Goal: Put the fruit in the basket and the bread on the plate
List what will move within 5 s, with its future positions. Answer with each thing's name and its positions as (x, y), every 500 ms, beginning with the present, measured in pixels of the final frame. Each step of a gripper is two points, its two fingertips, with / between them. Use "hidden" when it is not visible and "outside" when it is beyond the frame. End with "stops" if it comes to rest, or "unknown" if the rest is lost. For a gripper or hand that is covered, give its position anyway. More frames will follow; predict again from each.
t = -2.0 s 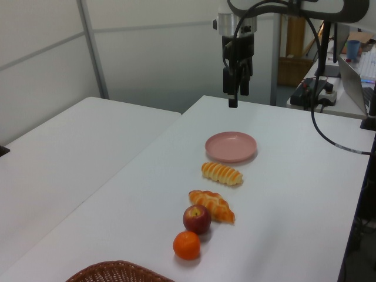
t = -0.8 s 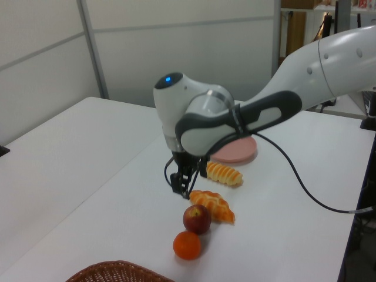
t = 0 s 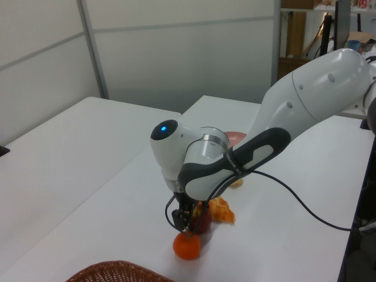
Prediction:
red apple: (197, 219) (197, 219) (181, 190) (163, 241) hidden hidden hidden hidden hidden hidden hidden
gripper: (205, 207)/(189, 230) (206, 210)/(191, 231) (191, 183)/(173, 203) (175, 226)/(156, 253) outside outside (176, 253)/outside (188, 187)/(171, 211) (202, 170)/(185, 188) (208, 183)/(184, 195) (216, 190)/(193, 204)

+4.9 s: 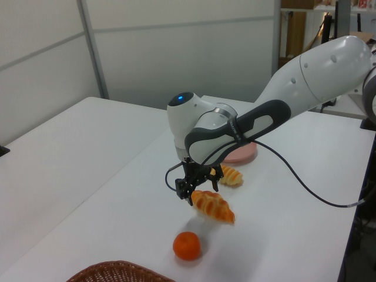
golden croissant: (212, 206) (212, 206) (212, 206) (213, 202) (207, 158) (237, 135) (242, 142) (245, 146) stops
gripper: (215, 191)/(191, 204) (221, 185)/(200, 200) (221, 195)/(202, 211) (216, 194)/(206, 201) (208, 151)/(203, 153) (238, 128)/(233, 129) (244, 143)/(240, 144) (251, 136)/(239, 141) (255, 126)/(236, 135) (214, 154)/(197, 170) (194, 194)/(176, 215)

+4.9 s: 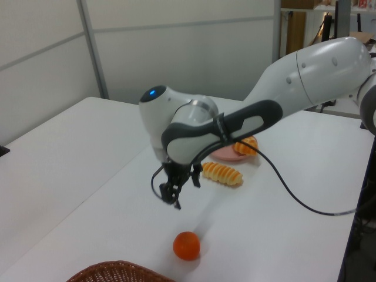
orange: (187, 246) (187, 246) (188, 244) (192, 242) (193, 242) (191, 238) (177, 236) hidden hidden hidden hidden
gripper: (196, 188)/(178, 208) (190, 218)/(172, 243) (193, 231)/(176, 257) (196, 225)/(180, 249) (200, 235)/(184, 260) (200, 235)/(186, 256) (187, 223)/(171, 244) (179, 280)/outside outside (172, 236)/(148, 263) (208, 156)/(189, 173)

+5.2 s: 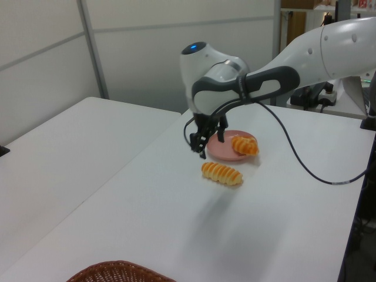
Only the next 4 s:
striped bread roll: (222, 174) (222, 174) (222, 174) (222, 166) (221, 142) (237, 130) (238, 133) (229, 141) (227, 142)
gripper: (220, 143)/(203, 158) (229, 157)/(212, 170) (232, 162)/(215, 175) (229, 166)/(218, 175) (221, 138)/(216, 141) (241, 129)/(236, 131) (245, 128)/(230, 131) (248, 122)/(228, 128) (243, 123)/(224, 135)

